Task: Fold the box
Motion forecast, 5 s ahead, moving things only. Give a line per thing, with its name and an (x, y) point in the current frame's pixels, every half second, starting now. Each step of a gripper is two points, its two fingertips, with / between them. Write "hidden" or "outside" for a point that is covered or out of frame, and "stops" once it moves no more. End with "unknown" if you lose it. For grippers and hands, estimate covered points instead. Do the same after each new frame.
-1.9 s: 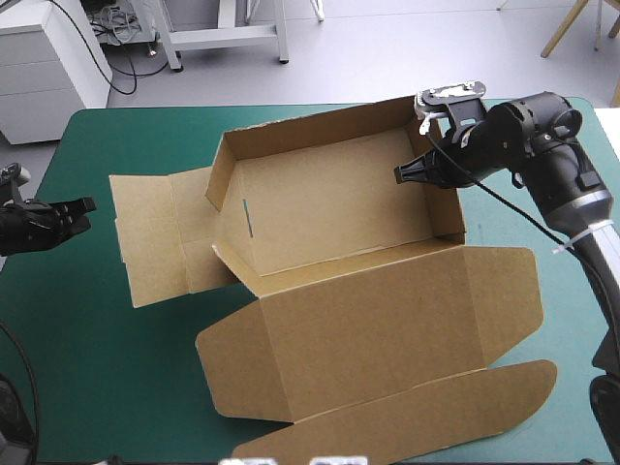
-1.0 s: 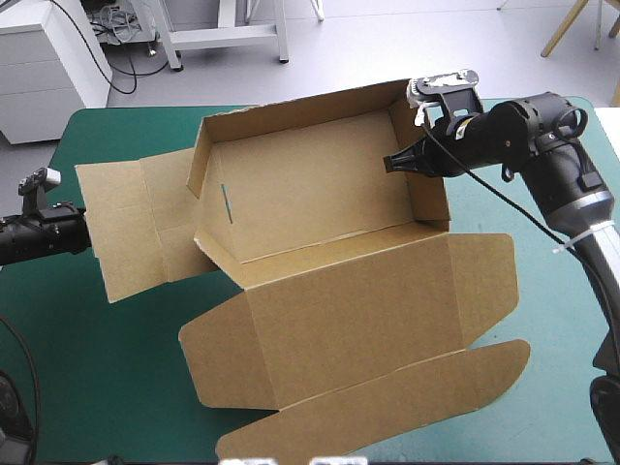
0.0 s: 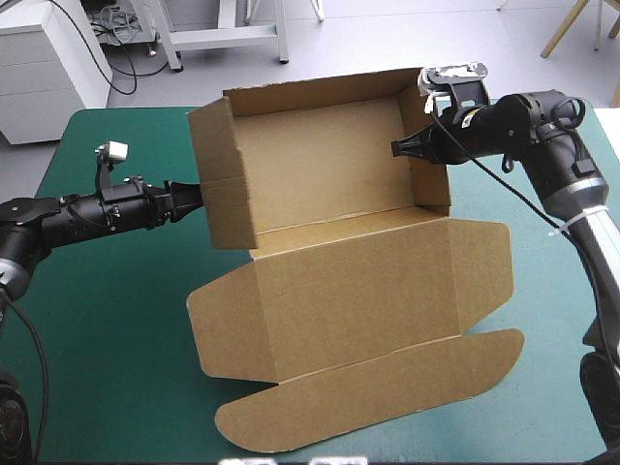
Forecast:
brown cardboard box: (343, 257) (347, 258) (345, 263) (335, 266) (333, 266) (333, 267) (330, 274) (326, 285) (333, 307) (337, 319) (339, 311)
left gripper: (211, 191)/(212, 198) (242, 184)/(243, 191) (249, 192)/(250, 198) (258, 188)/(258, 195) (260, 184)/(260, 191) (260, 185)/(260, 193) (254, 187)/(252, 192) (245, 188)/(239, 189) (257, 209)/(249, 209) (263, 224)/(255, 224) (285, 221)/(237, 217)
right gripper: (425, 157)/(433, 157) (427, 157)/(435, 157) (419, 163)/(427, 163) (407, 166)/(415, 166) (406, 166)/(414, 166) (402, 168)/(409, 168) (402, 175)/(409, 175) (404, 184)/(412, 184) (410, 206)/(418, 206) (408, 222)/(416, 222) (386, 228)/(433, 222)

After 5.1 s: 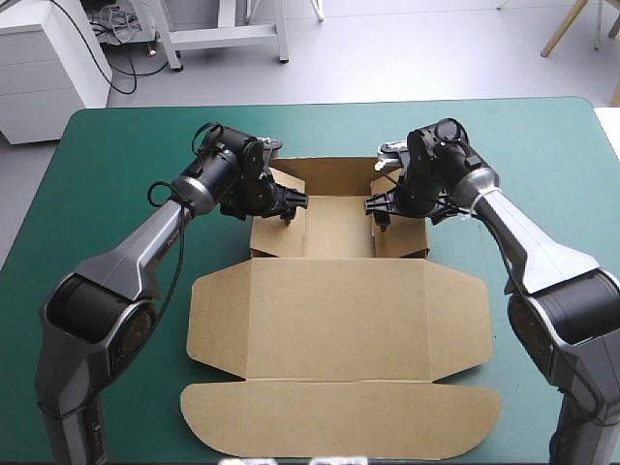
brown cardboard box: (339, 310) (339, 310) (339, 310) (339, 310) (339, 310) (339, 312) (415, 256) (513, 245) (544, 257) stops
left gripper: (288, 221)/(234, 216) (244, 185)/(197, 175) (200, 148)/(160, 134) (150, 261)/(121, 226) (119, 356)/(97, 305) (116, 383)/(96, 328) (115, 391)/(96, 335) (115, 391)/(96, 335) (115, 391)/(96, 335) (115, 391)/(95, 335) (102, 403)/(81, 336)
right gripper: (383, 229)/(435, 222) (396, 214)/(450, 208) (409, 199)/(466, 193) (396, 209)/(452, 203) (391, 220)/(434, 215) (403, 224)/(419, 222) (496, 180)/(504, 180) outside outside outside outside

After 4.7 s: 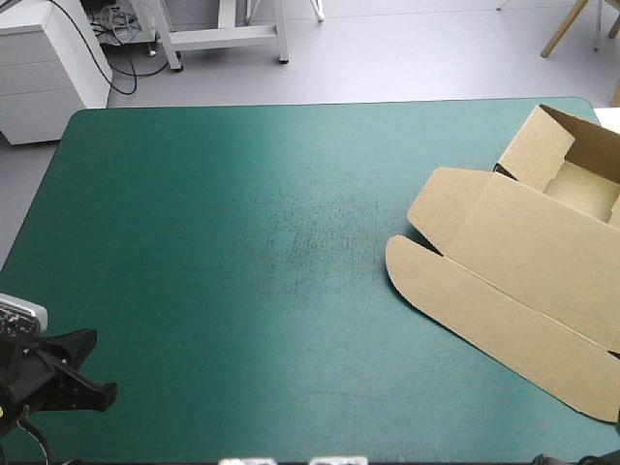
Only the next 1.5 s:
left gripper: (115, 391)/(95, 335) (91, 414)/(70, 337) (98, 436)/(75, 350) (127, 445)/(108, 362)
right gripper: outside (488, 265)/(514, 227) (496, 317)/(524, 261) (500, 375)/(532, 303)

